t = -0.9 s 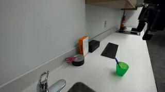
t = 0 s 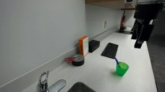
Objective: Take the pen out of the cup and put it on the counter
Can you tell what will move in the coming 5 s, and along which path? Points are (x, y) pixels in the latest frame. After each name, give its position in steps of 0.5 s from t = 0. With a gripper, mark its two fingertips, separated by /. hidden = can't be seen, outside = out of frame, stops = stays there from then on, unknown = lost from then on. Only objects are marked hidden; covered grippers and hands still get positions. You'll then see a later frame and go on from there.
blue-capped pen: (119, 65) (119, 65) (119, 65) (119, 65) (119, 65) (118, 66) (117, 65) (117, 62) (117, 62) (112, 72) (108, 76)
robot gripper: (137, 48)/(134, 39) (130, 54)/(130, 46) (128, 54)/(128, 47) (121, 59)/(122, 53) (118, 65)/(120, 58) (116, 65)/(118, 60) (114, 61)/(115, 59) (115, 56)/(116, 55) (114, 56)/(115, 55) (108, 67)/(109, 65) (102, 71)/(104, 69)

